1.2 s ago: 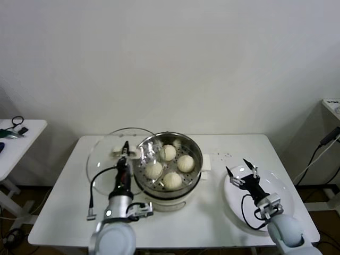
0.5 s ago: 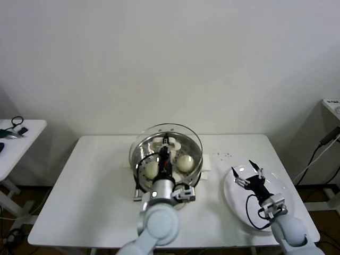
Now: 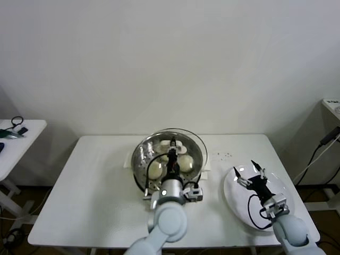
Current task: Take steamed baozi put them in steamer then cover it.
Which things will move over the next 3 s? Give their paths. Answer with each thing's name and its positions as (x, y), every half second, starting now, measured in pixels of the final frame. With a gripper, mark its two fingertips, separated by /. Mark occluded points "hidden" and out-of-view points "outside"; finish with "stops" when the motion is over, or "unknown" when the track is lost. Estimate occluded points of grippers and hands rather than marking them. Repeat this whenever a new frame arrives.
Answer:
robot's left gripper: (173, 137)/(173, 138) (170, 141)/(170, 142) (169, 141)/(169, 143) (169, 143)/(169, 144) (167, 143)/(168, 149) (158, 140)/(162, 155) (123, 139)/(135, 154)

